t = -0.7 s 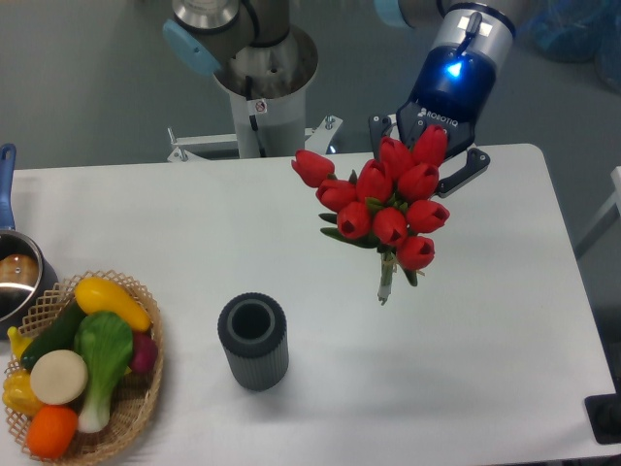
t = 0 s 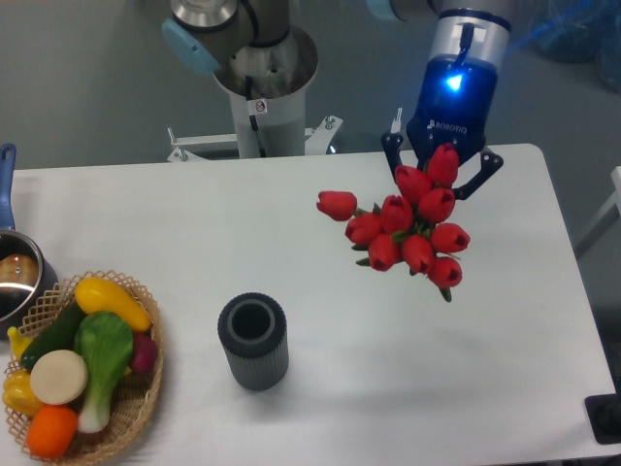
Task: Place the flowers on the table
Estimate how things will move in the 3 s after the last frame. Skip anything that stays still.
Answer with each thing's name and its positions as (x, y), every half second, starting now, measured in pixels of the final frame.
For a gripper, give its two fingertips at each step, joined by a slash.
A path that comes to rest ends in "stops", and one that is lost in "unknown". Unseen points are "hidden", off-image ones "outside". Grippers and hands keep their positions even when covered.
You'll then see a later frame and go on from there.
red tulip bouquet: (408, 225) (393, 266) (376, 267) (365, 273) (359, 278) (358, 280) (357, 282)
gripper: (435, 231)/(414, 226) (420, 258)/(404, 254) (398, 260)/(385, 254) (383, 268)/(371, 261) (376, 273)/(364, 266) (374, 279)/(360, 270) (421, 296)/(373, 273)

